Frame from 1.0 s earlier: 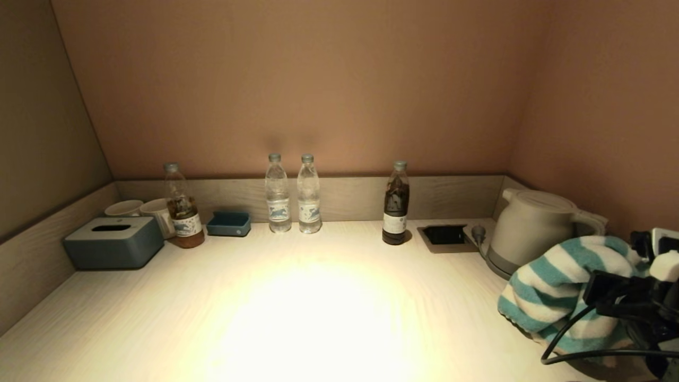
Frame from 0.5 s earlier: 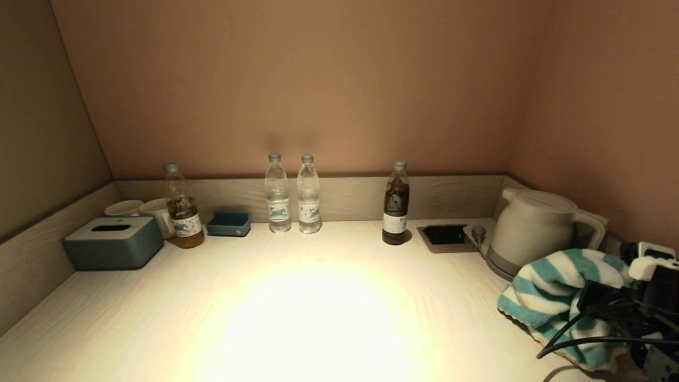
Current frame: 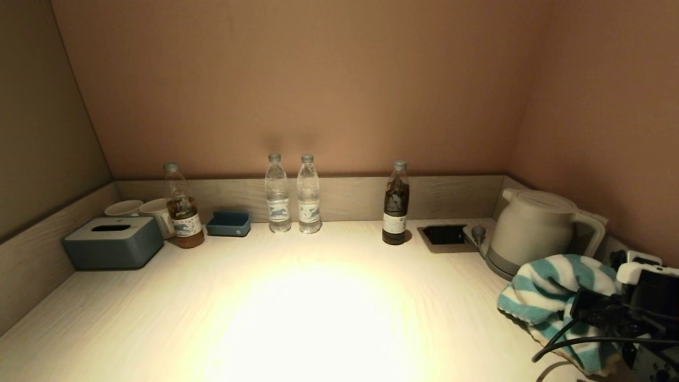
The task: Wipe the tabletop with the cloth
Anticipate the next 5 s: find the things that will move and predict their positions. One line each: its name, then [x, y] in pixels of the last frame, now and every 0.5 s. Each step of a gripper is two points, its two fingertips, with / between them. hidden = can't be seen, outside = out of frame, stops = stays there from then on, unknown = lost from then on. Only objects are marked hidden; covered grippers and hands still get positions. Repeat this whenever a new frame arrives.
robot's right gripper: [593, 293]/[596, 294] [575, 292]/[605, 302] [564, 282]/[620, 298] [552, 261]/[623, 272] [566, 254]/[649, 262] [603, 245]/[667, 245] [674, 243]/[674, 243] outside outside outside outside

